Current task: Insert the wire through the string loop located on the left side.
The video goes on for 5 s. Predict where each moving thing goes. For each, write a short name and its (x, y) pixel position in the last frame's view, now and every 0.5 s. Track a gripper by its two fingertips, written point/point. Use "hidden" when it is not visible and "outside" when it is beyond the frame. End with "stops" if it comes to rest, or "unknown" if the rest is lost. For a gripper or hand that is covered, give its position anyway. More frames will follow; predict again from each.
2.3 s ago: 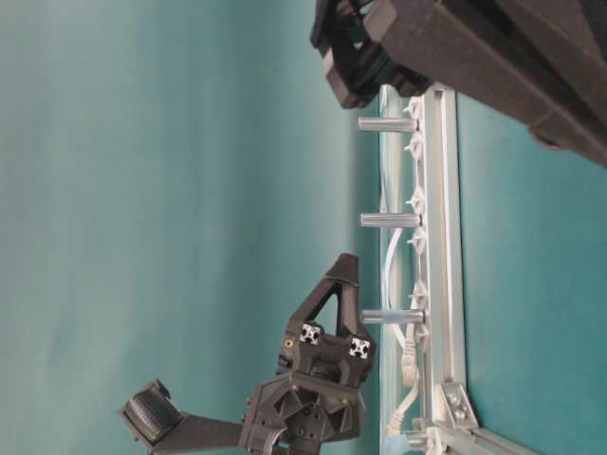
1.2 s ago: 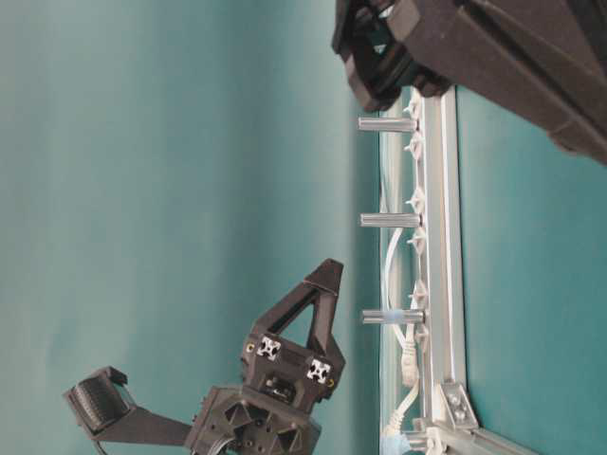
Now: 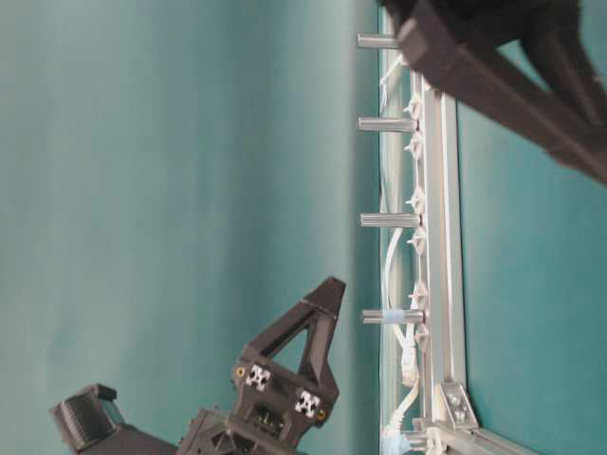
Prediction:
left gripper: (340, 280)/(336, 279) (339, 298)/(335, 296) (339, 299)/(335, 297) (341, 300)/(337, 298) (343, 301)/(339, 300) (342, 302)/(338, 300) (338, 303)/(334, 302) (334, 315)/(329, 313) (332, 335)/(327, 333) (338, 356)/(333, 354) (351, 401)/(345, 399)

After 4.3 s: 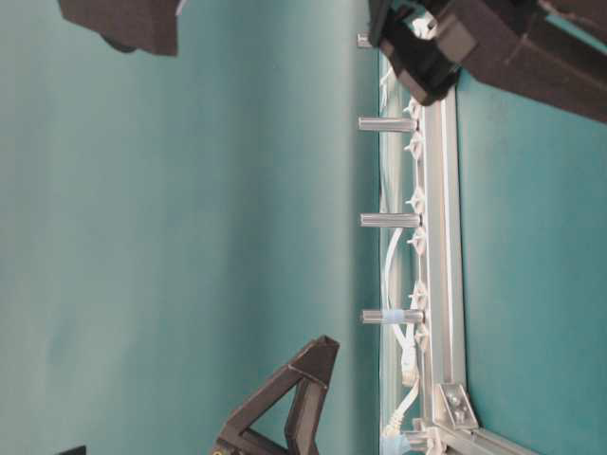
black USB cable: hidden hidden (600, 227) (599, 226) (599, 227) (594, 238) (596, 272) (597, 316) (592, 341) (593, 351) (600, 357)
left gripper: (334, 339)/(328, 337) (346, 385)/(341, 382) (357, 421)/(351, 418) outside outside outside outside outside outside outside outside
right gripper: outside outside (605, 204)/(597, 209) (605, 205)/(595, 209) (604, 207)/(593, 212) (599, 219)/(586, 225) (601, 263)/(587, 269) (602, 317)/(589, 321) (597, 375)/(583, 378) (597, 432)/(581, 433) (601, 453)/(584, 453)

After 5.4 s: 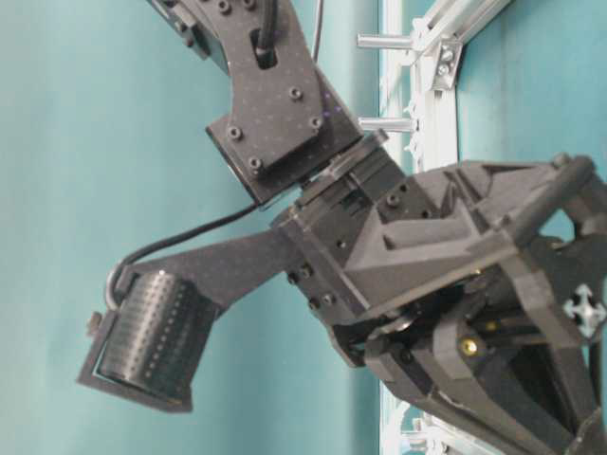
black USB cable: (596, 370) (596, 370) (596, 370) (596, 370) (596, 370) (598, 240) (598, 144) hidden (603, 436) (602, 438) (591, 438)
right gripper: (598, 453)/(580, 453) (598, 453)/(581, 453) (598, 453)/(581, 453) (598, 453)/(581, 453) (598, 453)/(581, 453) (593, 453)/(576, 453) (589, 453)/(572, 453) (598, 453)/(576, 453) (605, 453)/(572, 450) stops

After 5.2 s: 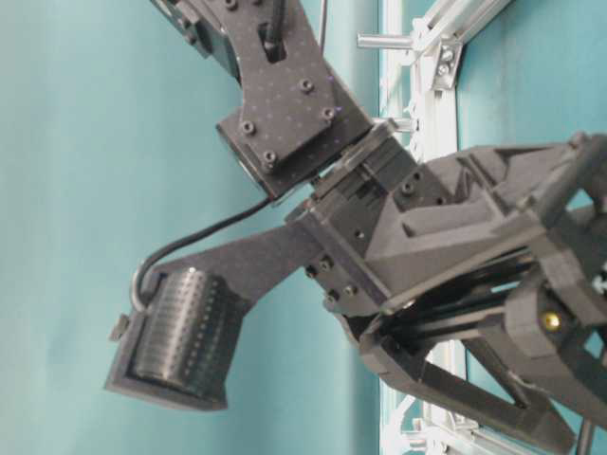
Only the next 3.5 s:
right gripper: (605, 453)/(569, 447) (605, 453)/(569, 447) (605, 453)/(569, 447) (605, 453)/(542, 447) (506, 453)/(428, 448) (435, 416)/(366, 408) (418, 365)/(358, 355) (421, 342)/(362, 332)

